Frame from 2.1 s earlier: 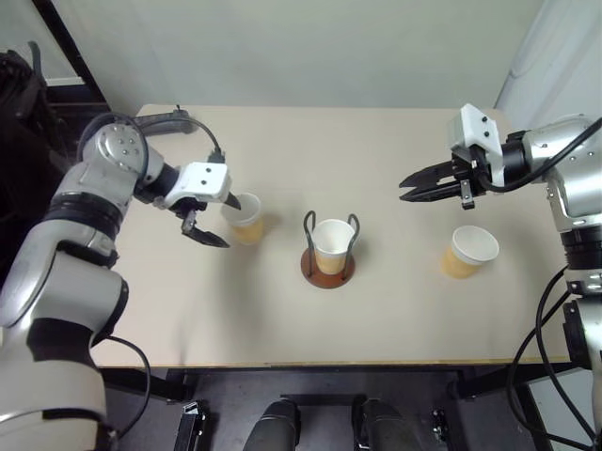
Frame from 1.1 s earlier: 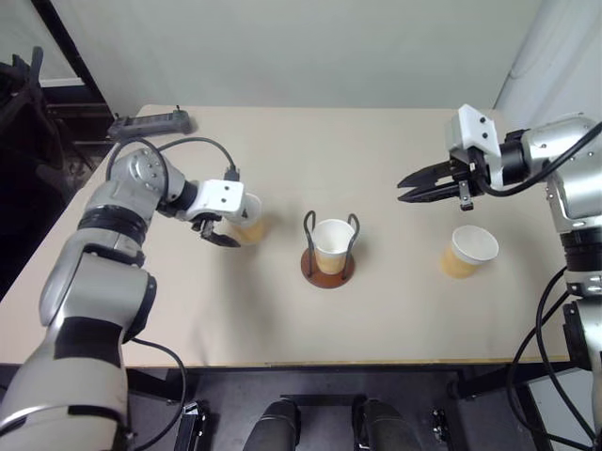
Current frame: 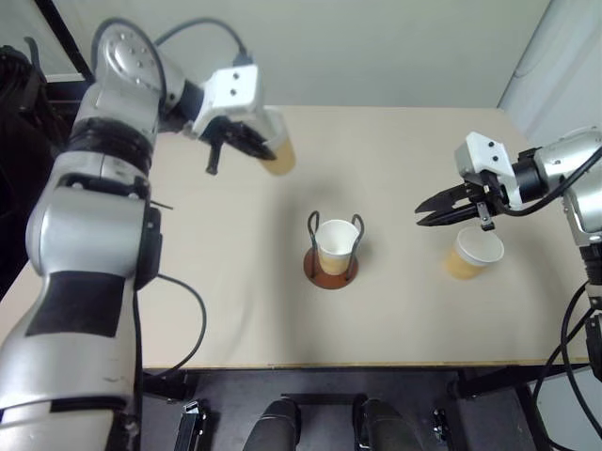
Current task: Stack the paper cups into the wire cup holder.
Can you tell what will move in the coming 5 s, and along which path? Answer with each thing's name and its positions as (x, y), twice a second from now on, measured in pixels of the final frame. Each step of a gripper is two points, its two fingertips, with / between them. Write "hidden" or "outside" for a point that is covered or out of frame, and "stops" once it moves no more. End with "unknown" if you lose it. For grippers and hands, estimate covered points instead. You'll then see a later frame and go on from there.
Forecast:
tan and white paper cup: (271, 140) (320, 143) (342, 161) (346, 182) (343, 199) (333, 202) (332, 209) (333, 222) (335, 239) stops
left gripper: (277, 158)/(275, 148) (325, 161)/(323, 150) (343, 178)/(342, 166) (345, 198)/(344, 185) (342, 214)/(341, 200) (331, 216)/(331, 203) (329, 223)/(330, 210) (341, 207)/(348, 178) (355, 186)/(371, 138) (345, 197)/(362, 151) (339, 218)/(357, 174)
right gripper: (416, 223)/(415, 211) (428, 230)/(426, 218) (425, 223)/(423, 211) (421, 212)/(420, 201) (427, 216)/(426, 204) (428, 217)/(427, 205) (429, 217)/(428, 206) (437, 220)/(436, 209) (447, 224)/(446, 212) (471, 249)/(469, 237) (491, 272)/(488, 260)

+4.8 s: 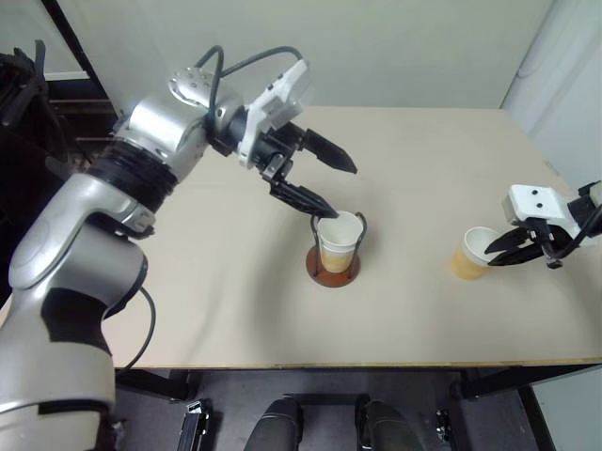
tan and white paper cup: (477, 252) (477, 252) (477, 252) (477, 252) (477, 252) (474, 235) (471, 219) (447, 204) (402, 197) (362, 190) (342, 191)
left gripper: (339, 216)/(357, 173) (338, 219)/(357, 176) (337, 219)/(356, 176) (337, 220)/(355, 178) (334, 220)/(353, 178) (307, 234)/(323, 193) (280, 249)/(294, 208) (268, 258)/(281, 217) (272, 267)/(286, 226) (277, 276)/(293, 234) (278, 274)/(293, 232)
right gripper: (487, 264)/(484, 253) (499, 280)/(494, 267) (515, 285)/(507, 262) (509, 278)/(498, 246) (497, 281)/(485, 250) (490, 259)/(481, 237) (483, 238)/(478, 225) (458, 222)/(455, 212) (416, 214)/(412, 205) (379, 208)/(374, 198) (359, 208)/(355, 199)

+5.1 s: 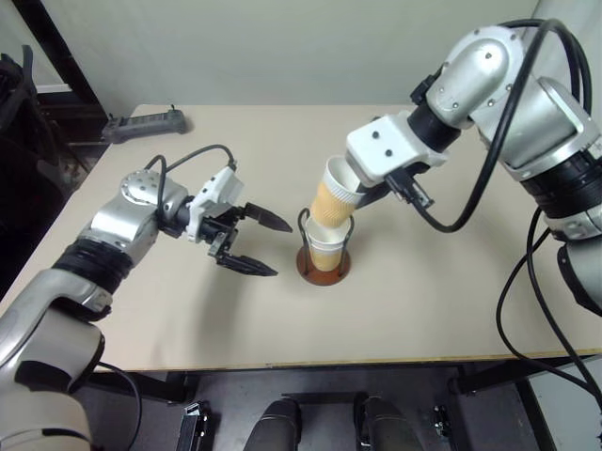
tan and white paper cup: (338, 192) (340, 204) (333, 208) (332, 203) (335, 201) (337, 201) (340, 204) (331, 229) stops
left gripper: (278, 273)/(293, 231) (278, 258)/(289, 217) (269, 262)/(277, 220) (272, 241)/(276, 198) (263, 229)/(265, 187) (262, 238)/(266, 197) (262, 242)/(266, 201) (264, 244)/(268, 202) (255, 229)/(255, 191) (230, 190)/(218, 157) (217, 174)/(196, 147)
right gripper: (355, 209)/(351, 199) (357, 221)/(353, 210) (353, 222)/(349, 210) (350, 218)/(346, 207) (352, 216)/(349, 204) (354, 216)/(351, 205) (357, 218)/(354, 208) (356, 228)/(335, 197) (364, 221)/(346, 176) (397, 211)/(403, 178) (418, 210)/(440, 185)

